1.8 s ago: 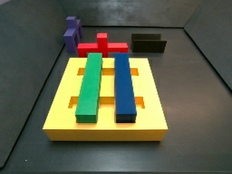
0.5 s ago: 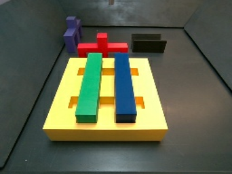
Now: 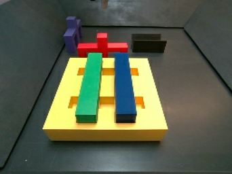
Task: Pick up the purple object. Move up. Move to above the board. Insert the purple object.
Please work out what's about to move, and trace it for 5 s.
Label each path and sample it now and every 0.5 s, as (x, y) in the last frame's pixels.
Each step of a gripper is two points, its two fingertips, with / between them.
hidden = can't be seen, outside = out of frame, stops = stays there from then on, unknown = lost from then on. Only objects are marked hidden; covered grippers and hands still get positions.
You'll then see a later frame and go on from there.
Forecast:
purple three-legged block: (73, 34) (73, 34) (73, 34) (73, 34) (73, 34) (73, 34) (73, 34) (76, 32) (75, 33) (73, 31) (72, 15)
robot gripper: (105, 8)/(93, 0) (95, 16)/(90, 6) (85, 21)/(84, 10) (74, 26)/(77, 14) (69, 29)/(74, 16) (70, 29)/(75, 17) (71, 26)/(73, 21) (73, 24)/(75, 19) (72, 25)/(74, 20) (71, 23)/(73, 18) (69, 7)/(71, 2)

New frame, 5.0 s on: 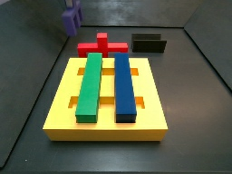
purple three-legged block: (72, 15) hidden hidden (111, 0) (112, 0) (111, 0) (110, 0) (108, 0) (107, 39) (106, 64) (106, 70)
robot gripper: (69, 7)/(71, 2) outside outside outside outside outside outside outside (119, 32)/(92, 33) (118, 52)/(92, 53) (117, 58)/(93, 59)

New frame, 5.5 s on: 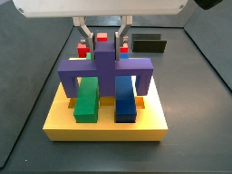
purple three-legged block: (106, 71) (104, 70) (103, 69) (106, 71) (105, 69) (104, 70) (103, 74) (103, 78) (103, 82) (103, 86) (106, 86)
robot gripper: (117, 60)/(93, 61) (116, 59)/(91, 60) (115, 59)/(90, 60) (117, 60)/(93, 61) (117, 57)/(92, 58) (115, 58)/(91, 60) (115, 64)/(91, 65) (115, 69)/(91, 70) (115, 73)/(91, 74) (115, 78)/(92, 78) (117, 77)/(95, 77)

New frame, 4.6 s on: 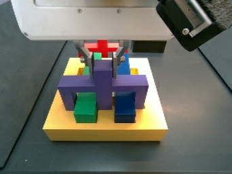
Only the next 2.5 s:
purple three-legged block: (103, 86) (107, 85) (105, 86) (105, 89) (105, 92) (106, 94)
robot gripper: (115, 78)/(92, 78) (118, 76)/(96, 77) (116, 77)/(94, 77) (116, 80)/(94, 81) (116, 83)/(94, 84) (116, 86)/(95, 87)

